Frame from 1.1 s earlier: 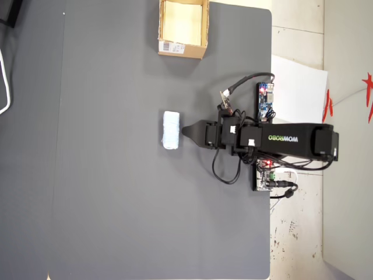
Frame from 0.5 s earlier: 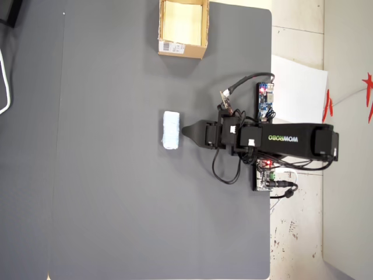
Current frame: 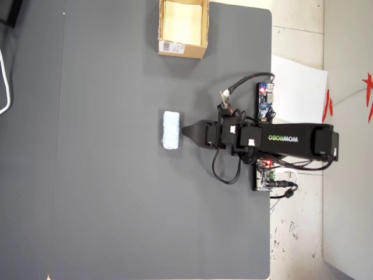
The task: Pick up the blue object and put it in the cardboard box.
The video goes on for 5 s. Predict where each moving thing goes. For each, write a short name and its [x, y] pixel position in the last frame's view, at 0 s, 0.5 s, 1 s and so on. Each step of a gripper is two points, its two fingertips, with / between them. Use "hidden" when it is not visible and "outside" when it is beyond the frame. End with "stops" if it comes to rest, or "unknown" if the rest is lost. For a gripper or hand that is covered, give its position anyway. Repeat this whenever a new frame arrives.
light blue spool of string: [171, 130] [171, 130] [171, 130] [171, 130] [171, 130] [171, 130] [171, 129] [171, 129] [171, 123] [173, 111] [175, 99]
black robot gripper: [182, 131]/[185, 132] [182, 131]/[185, 132] [182, 132]/[185, 133] [181, 133]/[184, 134] [178, 134]/[182, 135] [161, 131]/[181, 132] [161, 128]/[179, 130] [161, 126]/[178, 128] [162, 119]/[178, 123] [165, 106]/[178, 112] [167, 92]/[179, 101]

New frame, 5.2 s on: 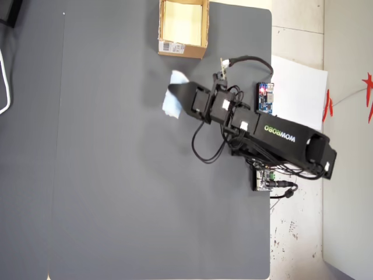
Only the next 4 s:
light blue spool of string: [175, 94] [183, 46] [183, 13] [176, 14] [175, 17] stops
black robot gripper: [168, 87]/[180, 96] [180, 35]/[186, 49] [187, 2]/[189, 18] [184, 0]/[185, 19] [173, 64]/[177, 77] [174, 114]/[177, 119] [180, 132]/[183, 133] stops

